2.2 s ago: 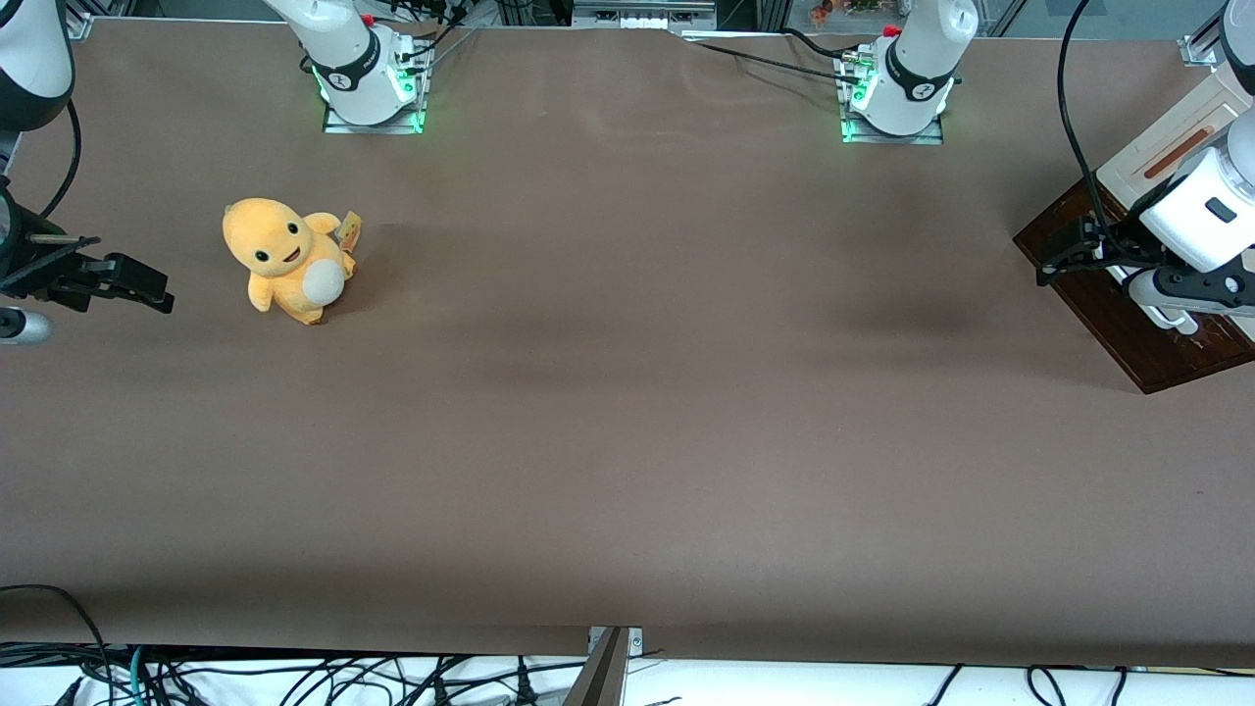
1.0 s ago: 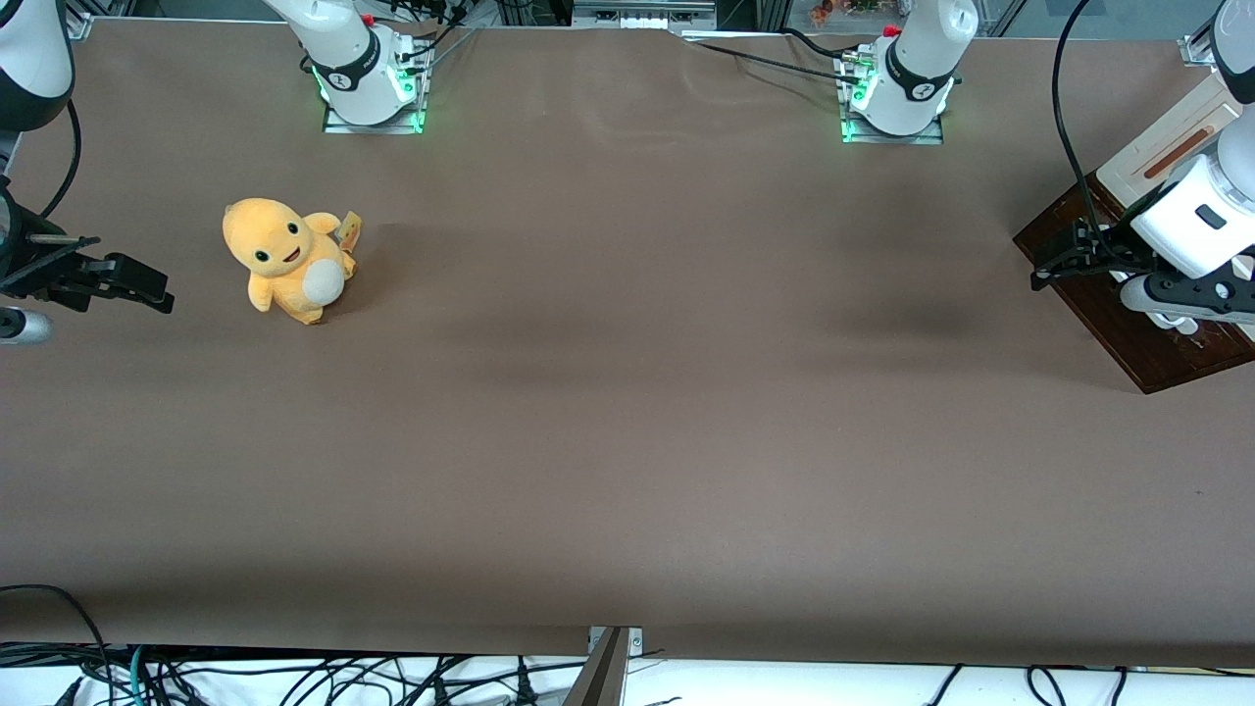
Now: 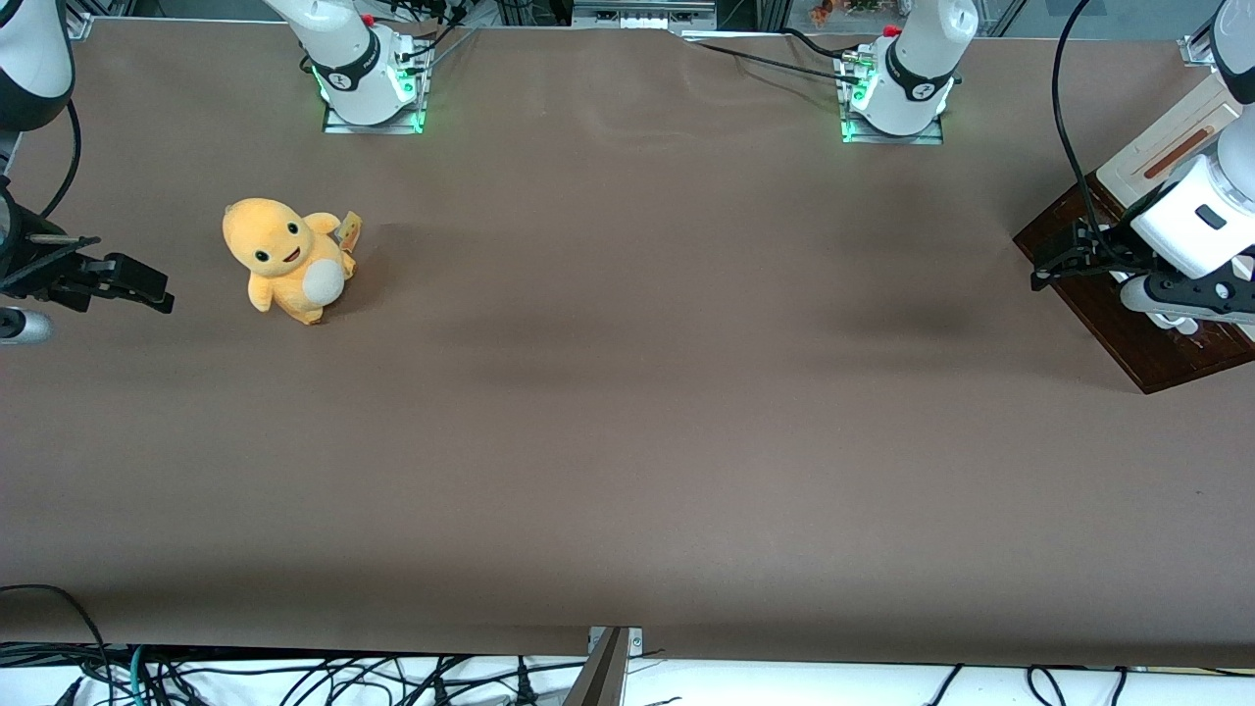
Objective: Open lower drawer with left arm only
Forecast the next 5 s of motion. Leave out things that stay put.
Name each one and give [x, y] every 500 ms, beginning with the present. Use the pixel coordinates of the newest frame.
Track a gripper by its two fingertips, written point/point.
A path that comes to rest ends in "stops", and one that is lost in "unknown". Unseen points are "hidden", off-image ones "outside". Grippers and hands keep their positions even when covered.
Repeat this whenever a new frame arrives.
gripper: [1034, 284]/[1113, 293] [1048, 288]/[1130, 293] [1022, 312]/[1096, 298] [1026, 314]/[1097, 294] [1060, 308]/[1121, 286] [1092, 307]/[1144, 279] [1104, 306]/[1150, 278] [1118, 301]/[1150, 282] [1142, 291]/[1159, 280] [1146, 288]/[1157, 281] [1142, 292]/[1151, 287]

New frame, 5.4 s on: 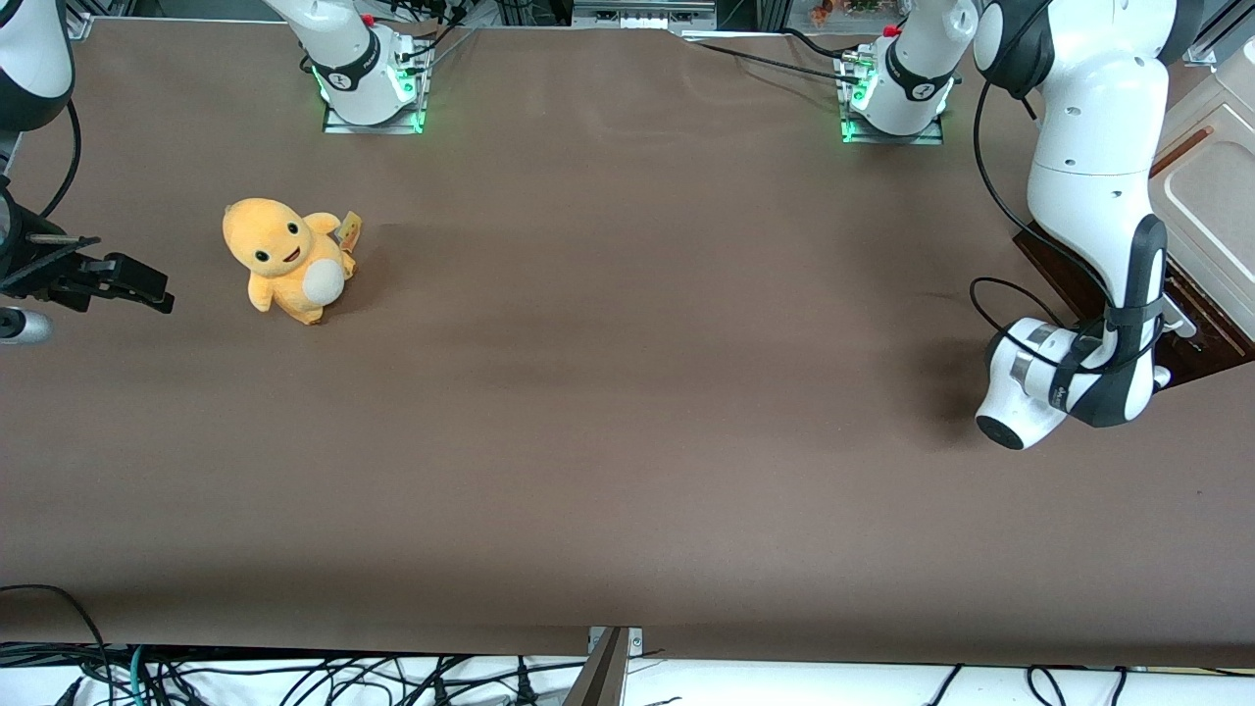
dark wooden lower drawer with white handle: [1173, 263] [1163, 270] [1157, 274] [1151, 279] [1147, 281] [1145, 283] stops
gripper: [1142, 293]/[1151, 288] [1134, 300]/[1142, 294] [1127, 304]/[1135, 299] [1121, 307]/[1129, 302] [1114, 312]/[1122, 306] [1113, 312]/[1121, 307] [1108, 316]/[1116, 310] [1103, 321]/[1110, 316] [1071, 348]/[1096, 328] [1019, 366]/[1068, 331] [1002, 372]/[1058, 334]

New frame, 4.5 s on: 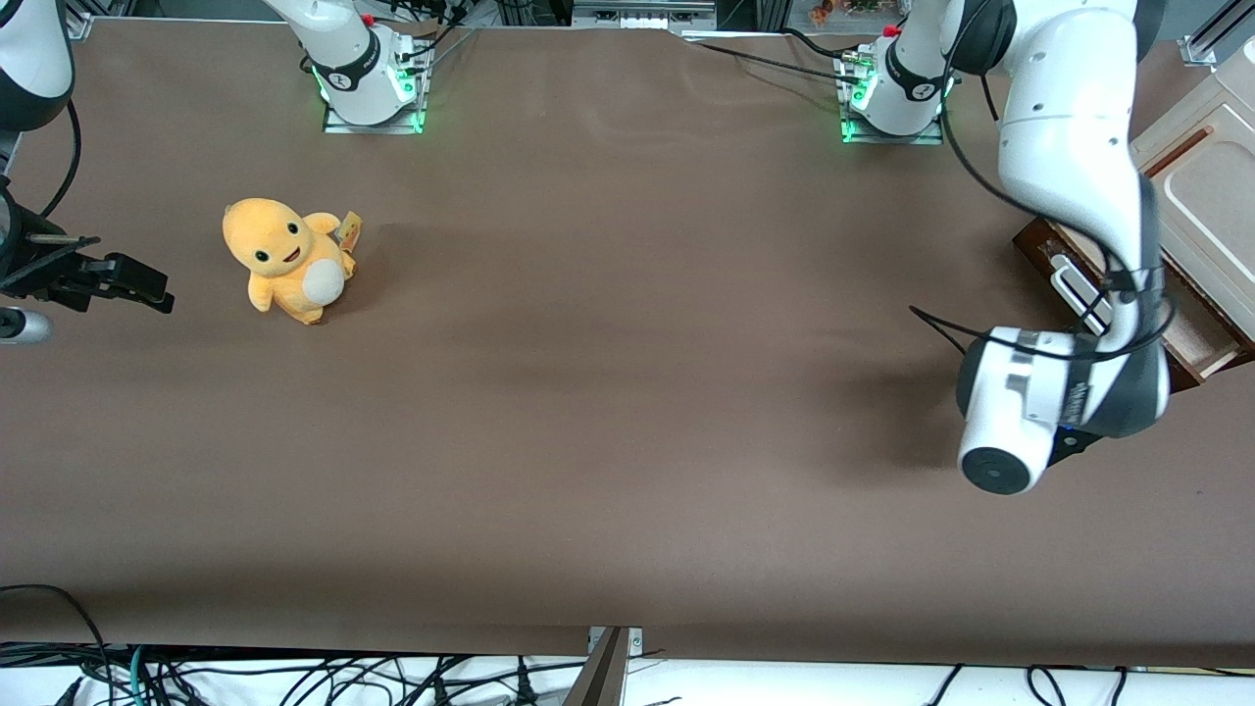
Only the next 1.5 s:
gripper: [1016, 366]/[1065, 331] [1006, 372]/[1062, 334] [1073, 349]/[1138, 326] [1088, 297]/[1162, 289]

